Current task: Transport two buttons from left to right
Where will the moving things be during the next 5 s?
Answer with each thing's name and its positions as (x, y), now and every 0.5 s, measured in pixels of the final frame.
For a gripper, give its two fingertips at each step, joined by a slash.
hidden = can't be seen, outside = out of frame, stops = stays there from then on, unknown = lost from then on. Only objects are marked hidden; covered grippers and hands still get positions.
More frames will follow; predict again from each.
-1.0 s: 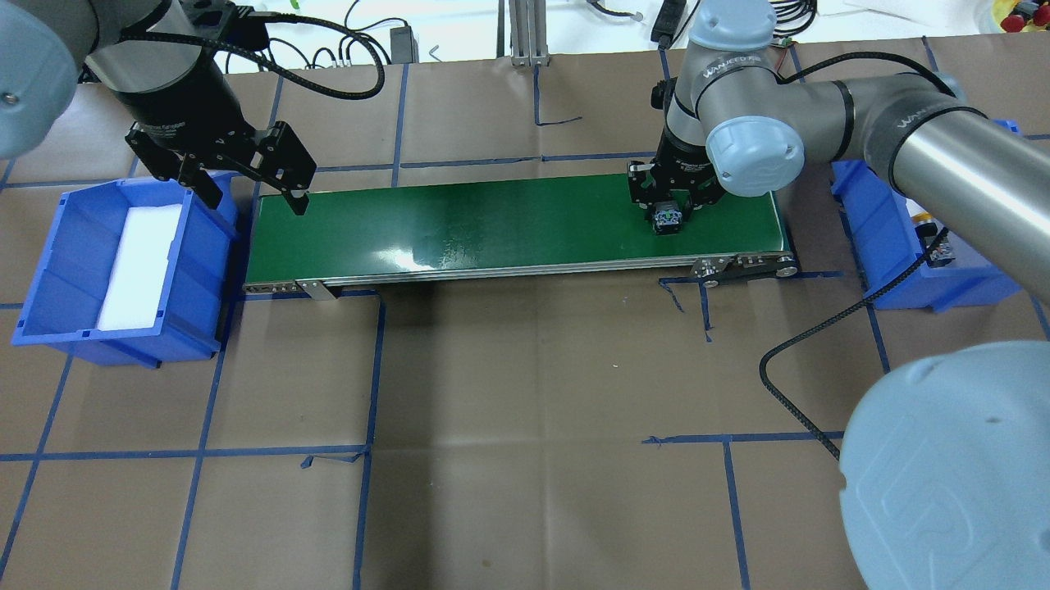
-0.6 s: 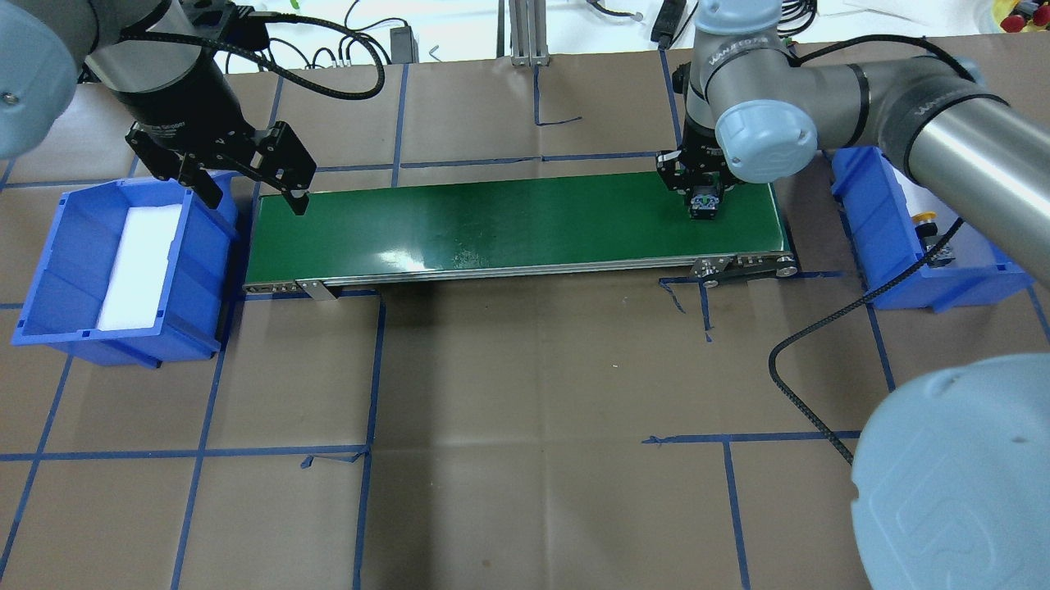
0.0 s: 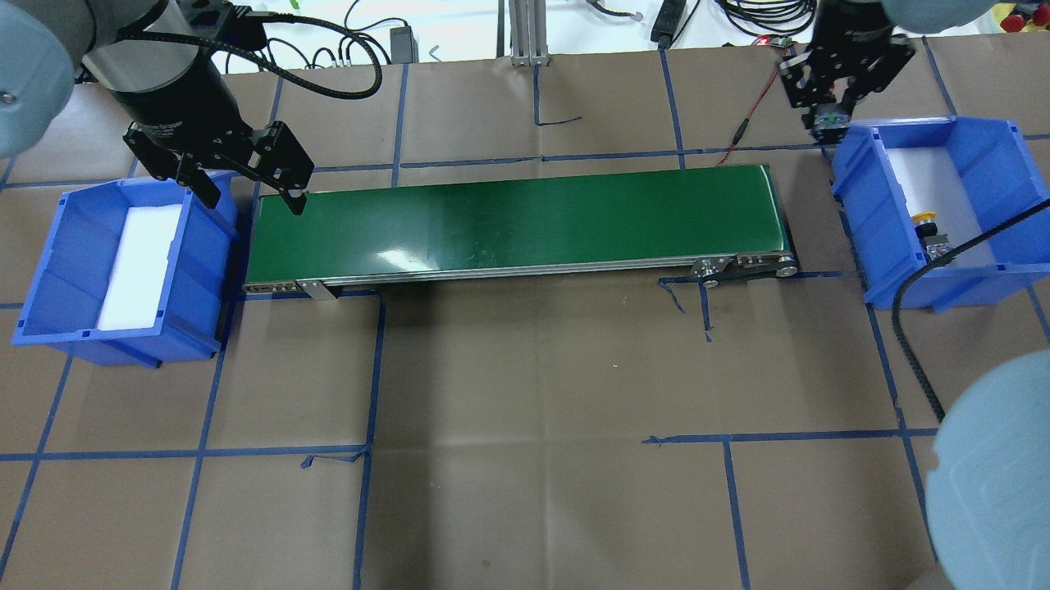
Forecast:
black button with red cap: (830, 121) (965, 118) (960, 146) (930, 164) (919, 169) (912, 172) stops
robot's left gripper: (219, 201)/(298, 206) (218, 200)/(297, 205) (217, 200)/(296, 205) (220, 201)/(299, 205) (222, 202)/(302, 206) (224, 204)/(304, 207) (234, 207)/(313, 210) stops
robot's right gripper: (806, 126)/(838, 121) (954, 116)/(986, 109) (944, 145)/(971, 138) (916, 163)/(941, 156) (900, 173)/(924, 166) (898, 176)/(921, 170) (894, 171)/(933, 161) (917, 139)/(976, 123) (932, 104)/(1003, 87) (855, 114)/(939, 116) (709, 158)/(795, 162)

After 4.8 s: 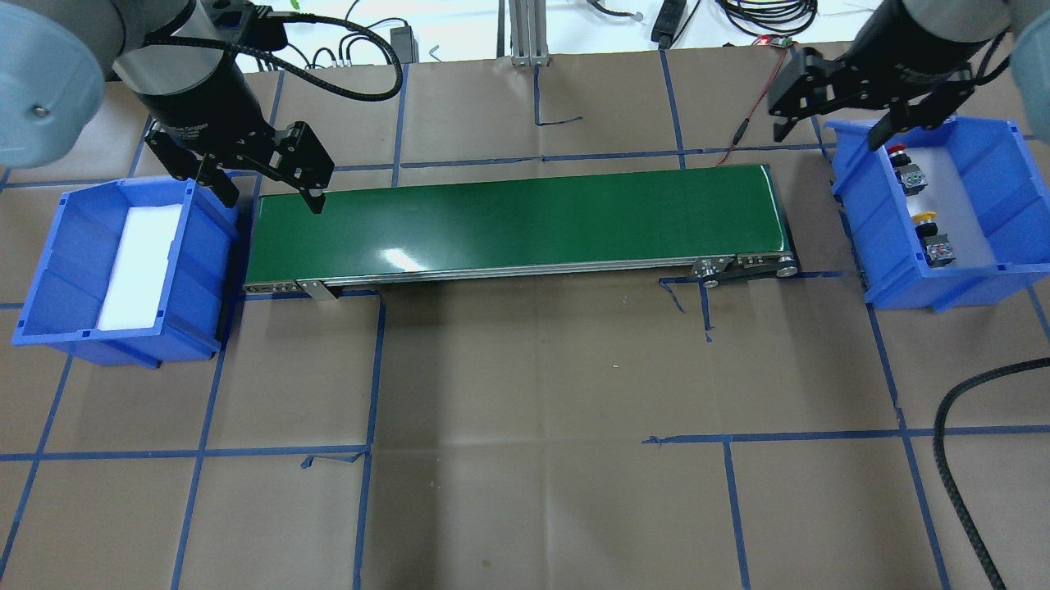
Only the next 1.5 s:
robot's right gripper: (776, 135)/(862, 144) (685, 171)/(770, 172) (685, 188)/(769, 189) (693, 191)/(778, 190)

